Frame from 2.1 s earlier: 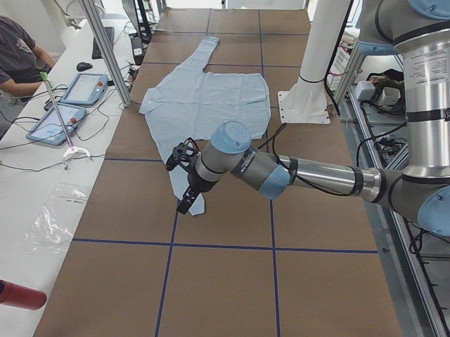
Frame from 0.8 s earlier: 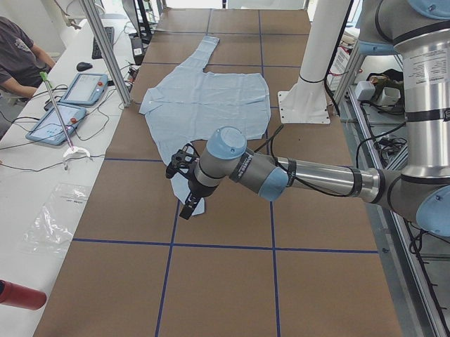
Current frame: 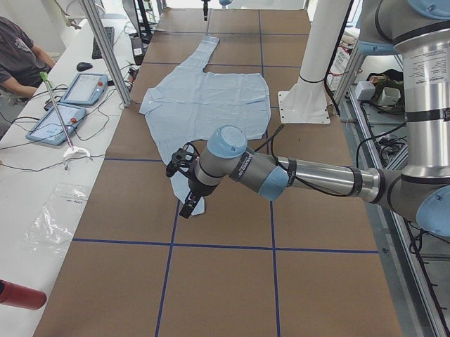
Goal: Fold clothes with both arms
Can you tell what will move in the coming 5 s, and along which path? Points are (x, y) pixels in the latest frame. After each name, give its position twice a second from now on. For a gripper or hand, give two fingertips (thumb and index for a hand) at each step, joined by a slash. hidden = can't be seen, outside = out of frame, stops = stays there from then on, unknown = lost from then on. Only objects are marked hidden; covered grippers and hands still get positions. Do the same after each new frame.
robot's right gripper: (204, 24)/(204, 19) (204, 34)/(204, 29) (206, 37)/(206, 33) (206, 39)/(206, 35) (206, 39)/(206, 37) (205, 38)/(205, 38) (201, 39)/(201, 39) (194, 59)/(194, 59) (184, 83)/(184, 83) (182, 97)/(182, 97) (181, 101)/(183, 100)

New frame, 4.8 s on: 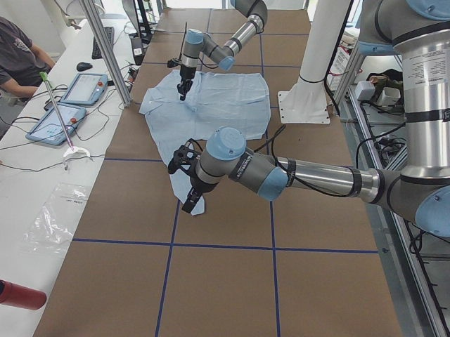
light blue shirt: (201, 115) (201, 115) (201, 115) (201, 115) (201, 115) (201, 115) (201, 115) (201, 114) (202, 112) (204, 108) (206, 106)
robot's left gripper: (186, 208)/(199, 186) (193, 201)/(205, 181) (204, 197)/(210, 177) (195, 209)/(197, 190) (199, 211)/(201, 195) (201, 211)/(202, 198) (202, 209)/(202, 201) (200, 193)/(200, 193) (201, 145)/(201, 145) (197, 96)/(197, 96) (196, 81)/(196, 81)
robot's right gripper: (182, 100)/(183, 100) (180, 100)/(186, 97) (199, 77)/(207, 74) (206, 61)/(214, 59) (207, 59)/(215, 57) (207, 59)/(215, 56) (207, 59)/(215, 56) (207, 58)/(215, 55) (210, 54)/(218, 51) (208, 46)/(215, 43) (207, 42)/(213, 39)

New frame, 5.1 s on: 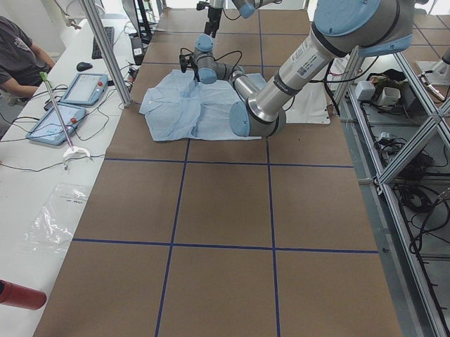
robot's left gripper: (196, 80)/(196, 79) (197, 73)/(197, 72) (201, 72)/(200, 69) (207, 76)/(205, 65) (218, 88)/(216, 78) (222, 89)/(220, 78) (221, 88)/(219, 76) (222, 88)/(220, 76) (222, 89)/(220, 77) (222, 90)/(220, 78) (232, 104)/(229, 92)
robot's right gripper: (207, 42)/(213, 39) (206, 40)/(212, 37) (206, 39)/(212, 36) (212, 50)/(218, 46) (238, 70)/(245, 66) (252, 77)/(259, 73) (255, 75)/(262, 71) (255, 75)/(262, 72) (256, 76)/(262, 73) (258, 75)/(259, 75) (259, 73)/(259, 73)

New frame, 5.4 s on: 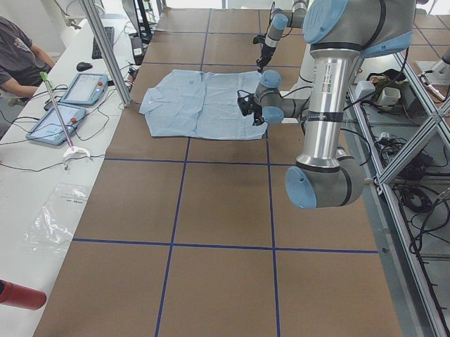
light blue shirt: (207, 105) (207, 105) (207, 104) (207, 104) (207, 104) (207, 103) (200, 102) (193, 102) (186, 102) (180, 103) (179, 104)
human hand: outside outside (51, 67)/(53, 69) (35, 51)/(37, 50) (5, 21)/(5, 15) (1, 17)/(1, 11) stops
robot's left gripper: (255, 127)/(251, 117) (263, 137)/(259, 130) (263, 136)/(259, 129) (263, 139)/(259, 132) (261, 136)/(260, 133) (260, 131)/(260, 130) (251, 111)/(251, 111) (213, 101)/(213, 101) (181, 105)/(181, 105) (161, 117)/(161, 116) (156, 124)/(156, 123)
robot's right gripper: (259, 72)/(259, 72) (259, 71)/(259, 71) (259, 67)/(259, 67) (259, 66)/(259, 66) (259, 66)/(259, 66) (259, 66)/(259, 66) (255, 59)/(255, 59) (230, 49)/(230, 49) (199, 50)/(199, 50) (176, 58)/(176, 58) (169, 65)/(169, 65)

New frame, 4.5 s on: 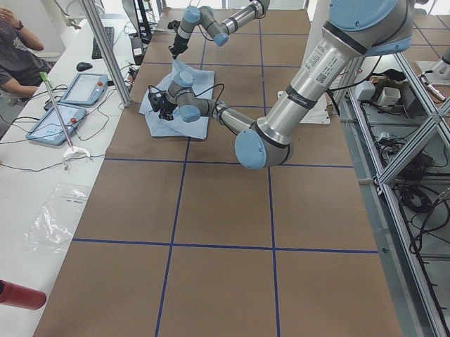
light blue shirt: (179, 103) (179, 104) (180, 104) (180, 104) (180, 105) (180, 105) (180, 105) (183, 103) (192, 98) (229, 90) (233, 89)
human hand: (1, 15)/(1, 9) (1, 16)/(1, 10) (11, 23)/(12, 17) (22, 31)/(23, 26) (32, 38)/(33, 34) (32, 42)/(33, 38) (32, 46)/(34, 42) (32, 48)/(34, 44) outside outside outside
robot's left gripper: (161, 117)/(161, 117) (156, 124)/(156, 124) (155, 129)/(155, 128) (156, 135)/(154, 128) (158, 136)/(156, 129) (158, 137)/(156, 129) (158, 136)/(156, 129) (158, 136)/(156, 129) (159, 130)/(158, 122) (181, 116)/(179, 108) (207, 113)/(204, 105)
robot's right gripper: (175, 59)/(175, 59) (170, 66)/(170, 66) (171, 69)/(171, 69) (173, 65)/(180, 64) (196, 68)/(205, 67) (203, 73)/(213, 70) (206, 73)/(214, 71) (211, 71)/(211, 71) (234, 63)/(235, 63) (278, 60)/(278, 59) (276, 56)/(282, 51)

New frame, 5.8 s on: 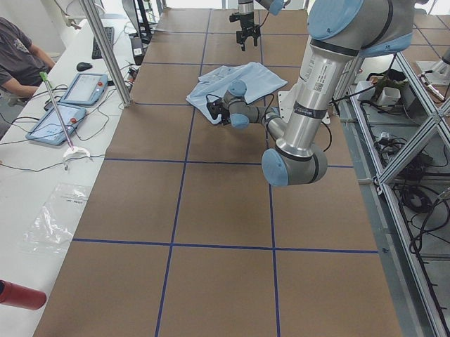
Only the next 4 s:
light blue shirt: (236, 89) (236, 89) (225, 94) (213, 100) stops
robot's left gripper: (221, 124)/(217, 115) (218, 122)/(216, 119) (195, 119)/(195, 119) (163, 113)/(163, 113) (167, 112)/(165, 103) stops
robot's right gripper: (244, 52)/(255, 47) (242, 53)/(253, 48) (241, 54)/(252, 50) (242, 58)/(252, 53) (240, 73)/(250, 67) (247, 86)/(249, 76) (239, 89)/(238, 77) (226, 82)/(225, 71) (228, 76)/(228, 65)

